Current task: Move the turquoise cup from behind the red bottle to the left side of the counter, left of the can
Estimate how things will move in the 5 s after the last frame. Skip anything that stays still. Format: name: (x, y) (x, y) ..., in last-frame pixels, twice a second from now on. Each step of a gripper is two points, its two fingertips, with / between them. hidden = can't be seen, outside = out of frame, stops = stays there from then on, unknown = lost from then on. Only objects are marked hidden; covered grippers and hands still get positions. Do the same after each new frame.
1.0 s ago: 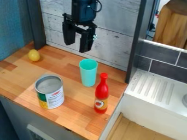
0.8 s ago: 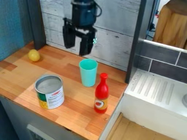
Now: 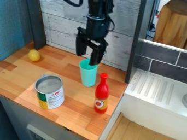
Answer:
turquoise cup: (88, 72) (88, 72) (88, 72) (88, 73) (88, 74) (87, 76) (74, 56) (19, 65) (0, 70) (0, 69) (0, 68)
black robot gripper: (81, 55)/(93, 65) (86, 57)/(98, 66) (90, 64)/(103, 72) (90, 72)/(101, 79) (90, 76)/(96, 81) (89, 75)/(93, 78) (76, 57)/(80, 60) (21, 67)/(25, 69) (0, 67)/(0, 70) (0, 67)/(1, 69) (0, 65)/(1, 66)

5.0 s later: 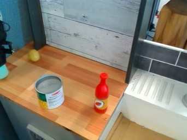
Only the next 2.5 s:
turquoise cup: (0, 68) (0, 68) (5, 67) (12, 68) (14, 68) (14, 68)
black robot gripper: (0, 65)/(1, 66) (0, 66)/(4, 67) (6, 67)/(12, 68) (16, 65)/(23, 66) (9, 47)/(27, 51) (39, 34)/(57, 40)

